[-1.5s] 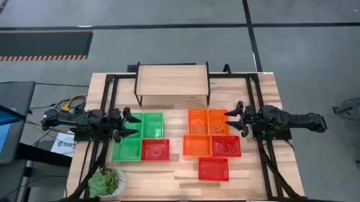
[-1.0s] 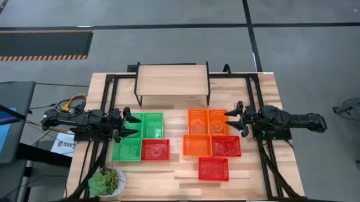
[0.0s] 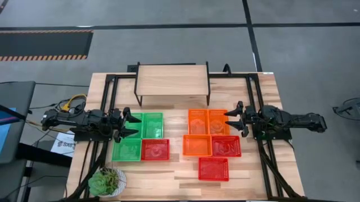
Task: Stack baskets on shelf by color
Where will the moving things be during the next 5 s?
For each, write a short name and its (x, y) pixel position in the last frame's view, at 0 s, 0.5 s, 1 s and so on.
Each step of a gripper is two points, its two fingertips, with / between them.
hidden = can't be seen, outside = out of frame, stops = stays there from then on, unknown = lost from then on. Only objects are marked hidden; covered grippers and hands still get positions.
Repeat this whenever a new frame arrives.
robot's left gripper: (142, 122)/(139, 131) (142, 122)/(139, 131) (142, 120)/(140, 126) (138, 106)/(138, 106) (133, 97)/(127, 98) (139, 112)/(145, 114) (155, 139)/(156, 149) (153, 155)/(152, 166) (156, 152)/(155, 162) (159, 161)/(159, 162) (163, 164)/(163, 164)

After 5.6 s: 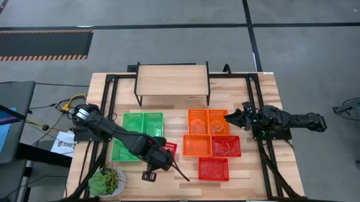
red plastic basket: (161, 151) (163, 119) (147, 80) stops
robot's left gripper: (160, 163)/(160, 163) (169, 121)/(169, 121) (157, 76)/(157, 76) (157, 76)/(157, 76) (158, 76)/(158, 76) (159, 74)/(160, 74) (155, 71)/(163, 72) (170, 75)/(178, 79) (191, 102)/(196, 110) (194, 118)/(197, 127) (203, 132)/(205, 142)

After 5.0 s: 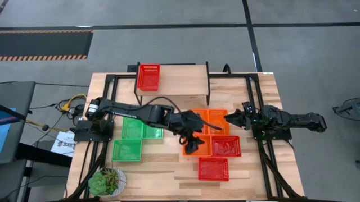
red plastic basket: (213, 169) (213, 169) (213, 169) (213, 169) (213, 169) (213, 169) (213, 169) (211, 169) (200, 168) (202, 182) (195, 146)
robot's left gripper: (203, 132)/(205, 142) (212, 143)/(213, 154) (214, 150)/(215, 161) (224, 170)/(223, 180) (217, 171)/(216, 185) (214, 174)/(213, 186) (207, 173)/(206, 185) (204, 173)/(203, 183) (205, 178)/(205, 180) (210, 187)/(210, 187) (203, 142)/(203, 142)
robot's right gripper: (226, 120)/(224, 117) (226, 120)/(224, 117) (227, 122)/(224, 119) (229, 129)/(225, 126) stops

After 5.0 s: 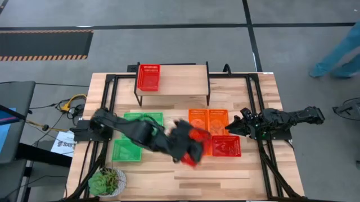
red plastic basket: (195, 146) (160, 95) (142, 65) (147, 68) (149, 70) (149, 70) (149, 69) (148, 69) (148, 72) (148, 74) (150, 76)
robot's left gripper: (203, 142)/(203, 142) (163, 76)/(163, 76) (153, 60)/(153, 60) (160, 67)/(160, 67) (160, 67)/(160, 67) (160, 66)/(160, 66) (160, 66)/(160, 66) (159, 64)/(159, 64) (158, 68)/(158, 68) (159, 72)/(159, 72) (156, 70)/(162, 72)
robot's right gripper: (229, 131)/(225, 128) (228, 129)/(225, 126) (227, 124)/(224, 122) stops

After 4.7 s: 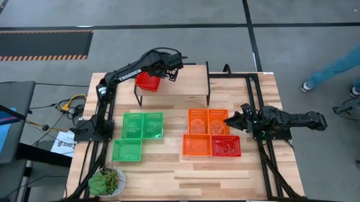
robot's left gripper: (158, 71)/(160, 72) (158, 68)/(165, 70) (176, 73)/(176, 73) (164, 71)/(164, 71) (162, 69)/(163, 69) (179, 82)/(180, 83) (213, 122)/(214, 131) (227, 150)/(225, 159) (225, 152)/(224, 161) (222, 149)/(221, 157) (218, 151)/(217, 159)

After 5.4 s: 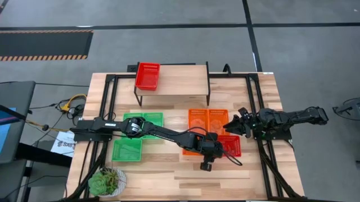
red plastic basket: (226, 146) (229, 149) (231, 154) (220, 142) (193, 110) (162, 61) (161, 62) (157, 61) (133, 65) (143, 65) (152, 65)
robot's left gripper: (217, 153)/(216, 157) (216, 156)/(216, 156) (220, 159)/(220, 159) (210, 165)/(210, 165) (186, 123)/(186, 123) (163, 76)/(163, 76) (163, 72)/(163, 72) (152, 67)/(152, 67) (133, 72)/(133, 72) (153, 70)/(153, 70) (153, 71)/(153, 71)
robot's right gripper: (226, 130)/(224, 127) (226, 130)/(224, 127) (226, 131)/(224, 127) (226, 131)/(224, 127) (226, 129)/(223, 126) (224, 122)/(223, 120) stops

